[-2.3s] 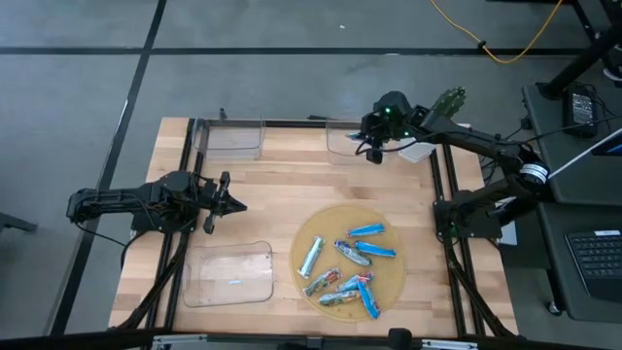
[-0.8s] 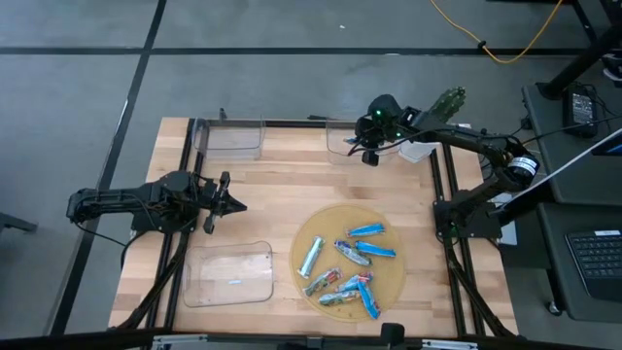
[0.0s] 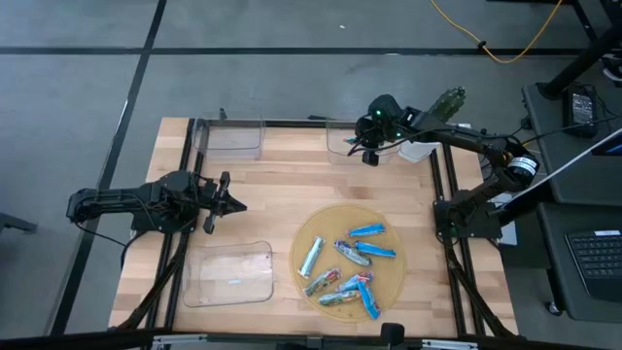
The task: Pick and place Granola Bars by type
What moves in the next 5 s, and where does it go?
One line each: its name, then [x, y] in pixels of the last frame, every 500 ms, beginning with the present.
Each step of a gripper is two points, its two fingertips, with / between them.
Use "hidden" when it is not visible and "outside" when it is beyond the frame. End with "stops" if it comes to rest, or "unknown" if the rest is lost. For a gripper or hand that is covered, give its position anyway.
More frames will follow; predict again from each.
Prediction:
blue and silver granola bar: [362, 143] [362, 143] [362, 143] [361, 143] [359, 142] [351, 144] stops
robot's right gripper: [355, 142]/[355, 141] [355, 142]/[355, 141] [353, 142]/[354, 142] [353, 142]/[353, 141] [354, 139]/[355, 139] [355, 134]/[356, 130] [350, 137]/[353, 126] [333, 170]/[332, 157] [335, 232]/[328, 220] [342, 244]/[334, 232] [342, 246]/[334, 234]

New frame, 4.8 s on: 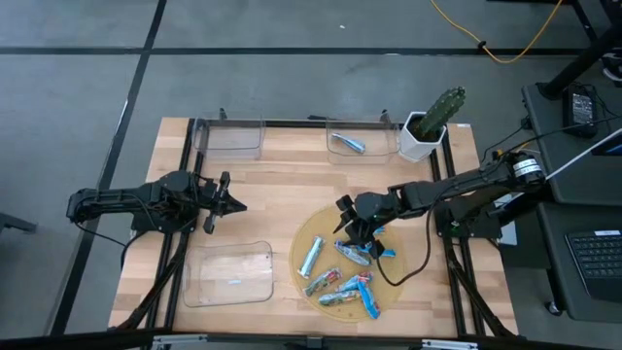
robot's right gripper: [342, 245]/[334, 233] [343, 247]/[334, 237] [341, 248]/[332, 238] [339, 248]/[330, 238] [338, 248]/[329, 238] [338, 248]/[329, 238] [347, 258]/[336, 249] [346, 249]/[334, 236] [352, 236]/[345, 220] [351, 230]/[346, 220] [349, 225]/[348, 224]

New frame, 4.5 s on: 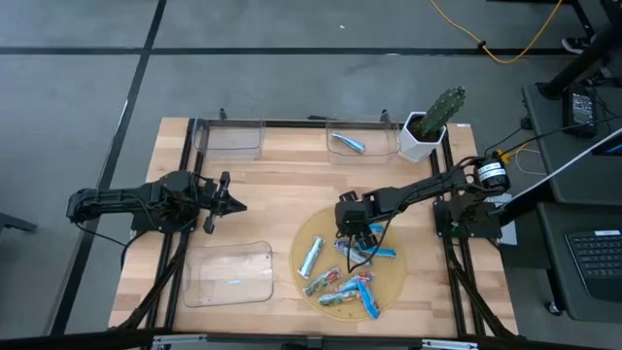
blue granola bar with red end: [366, 230] [366, 229] [365, 228] hidden hidden hidden hidden hidden hidden hidden [354, 235]
robot's left gripper: [247, 209]/[247, 210] [247, 209]/[247, 209] [247, 209]/[247, 210] [247, 209]/[247, 209] [247, 209]/[247, 210] [247, 209]/[247, 209] [248, 202]/[248, 202] [249, 196]/[249, 196] [253, 202]/[253, 203] [264, 209]/[263, 211] [307, 222]/[306, 229]
robot's right gripper: [351, 230]/[346, 220] [349, 225]/[348, 224] [347, 225]/[346, 224] [345, 224]/[345, 224] [359, 251]/[359, 250] [360, 252]/[360, 252] [359, 247]/[359, 247] [359, 246]/[359, 246] [353, 247]/[353, 247] [344, 238]/[344, 238] [345, 238]/[345, 237]

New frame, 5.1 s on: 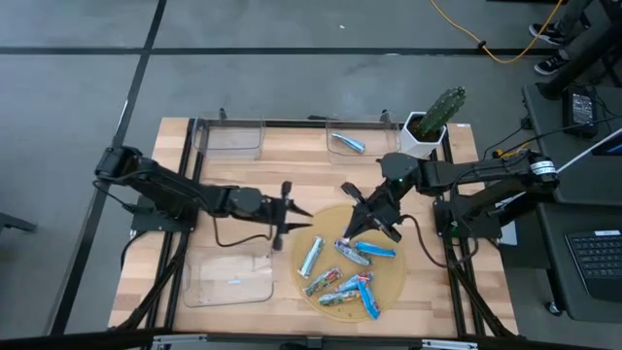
blue granola bar with red end: [354, 235] [354, 236] [354, 237] [353, 237] [351, 237] [338, 226] [300, 192] [274, 162] [248, 131] [238, 124] [238, 132]
robot's left gripper: [314, 217]/[313, 224] [332, 211]/[330, 230] [343, 215]/[341, 237] [360, 221]/[358, 243] [359, 231]/[358, 234] [344, 227]/[343, 228] [292, 175]/[293, 176] [245, 121]/[245, 122] [224, 119]/[225, 120] [226, 131]/[227, 132] [219, 125]/[227, 134]
robot's right gripper: [346, 238]/[346, 238] [350, 242]/[350, 242] [352, 244]/[352, 244] [354, 245]/[354, 245] [355, 246]/[352, 244] [353, 222]/[348, 213] [355, 218]/[350, 210] [350, 216]/[347, 208] stops

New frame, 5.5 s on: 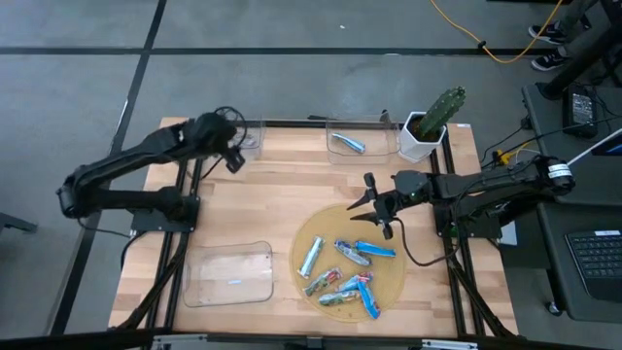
blue granola bar: [375, 250] [375, 250] [375, 250] [375, 250] [375, 250] [373, 246] [369, 218] [373, 260] [376, 302] [381, 305] [384, 301]
robot's left gripper: [234, 139]/[242, 148] [251, 191]/[253, 201] [264, 216]/[263, 229] [267, 211]/[267, 223] stops
robot's right gripper: [350, 219]/[347, 210] [360, 221]/[358, 212] [372, 233]/[371, 224] [381, 252]/[382, 243] [382, 256]/[383, 244] [382, 251]/[383, 242] [377, 219]/[378, 217] [345, 246]/[344, 245] [366, 304]/[364, 303] [369, 300]/[368, 299] [368, 297]/[366, 296]

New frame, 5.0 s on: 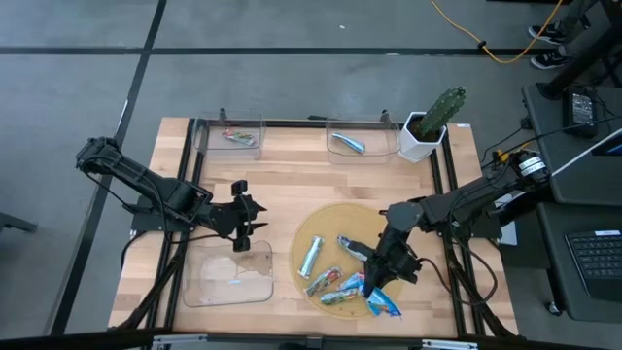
blue granola bar: [384, 301] [385, 295] [359, 280] [341, 261] [341, 257] [342, 257] [337, 253] [333, 250] [333, 250] [317, 245] [275, 249]
robot's left gripper: [267, 211]/[268, 223] [267, 211]/[268, 223] [267, 211]/[268, 223] [271, 212]/[272, 224] [306, 237]/[302, 252] [322, 239]/[317, 262] [333, 244]/[327, 268] [340, 244]/[335, 264] [338, 252]/[337, 255] [319, 246]/[319, 248] [279, 250]/[279, 252]
robot's right gripper: [368, 297]/[366, 296] [367, 292]/[365, 291] [348, 277]/[346, 275] [336, 257]/[335, 255] [336, 252]/[335, 250] [337, 252]/[335, 251] [329, 247]/[328, 245] [327, 244]/[326, 243] [327, 245]/[326, 243] [333, 241]/[327, 232] [352, 243]/[345, 233]

